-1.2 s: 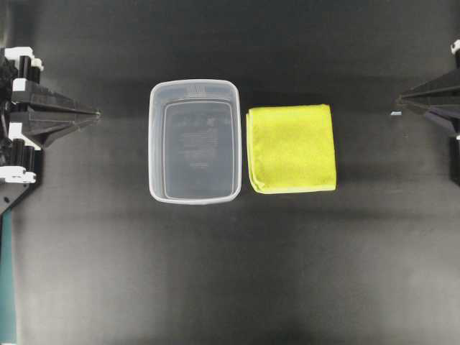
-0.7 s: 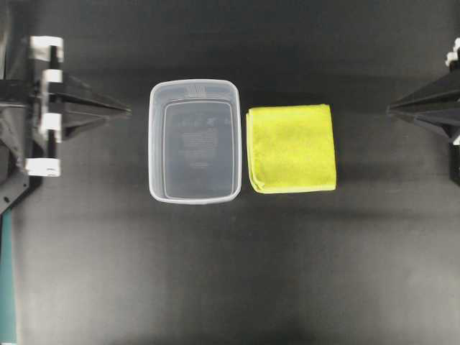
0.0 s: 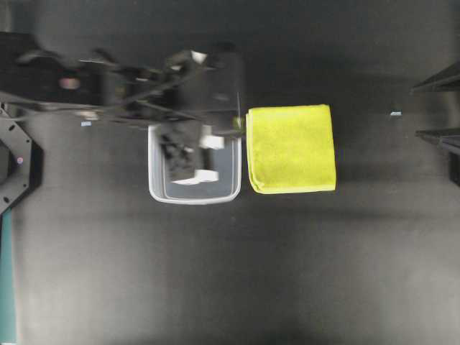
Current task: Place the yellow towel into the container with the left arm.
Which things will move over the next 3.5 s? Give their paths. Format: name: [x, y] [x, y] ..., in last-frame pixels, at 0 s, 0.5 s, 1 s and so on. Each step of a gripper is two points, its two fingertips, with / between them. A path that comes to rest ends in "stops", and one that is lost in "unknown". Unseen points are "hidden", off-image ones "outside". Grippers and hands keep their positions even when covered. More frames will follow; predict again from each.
yellow towel: [291, 149] [291, 149] [291, 149] [292, 146] [268, 135] [215, 130] [195, 136] [197, 137]
robot's left gripper: [243, 122]/[243, 134] [291, 112]/[292, 163] [297, 121]/[296, 166] [289, 137]/[288, 161] [294, 118]/[293, 126] [193, 121]/[193, 129] [189, 123]/[189, 131] [192, 112]/[191, 150]
robot's right gripper: [422, 135]/[419, 80] [432, 129]/[428, 76] [431, 129]/[428, 76] [434, 128]/[431, 75] [436, 121]/[435, 68] [438, 118]/[437, 66] stops

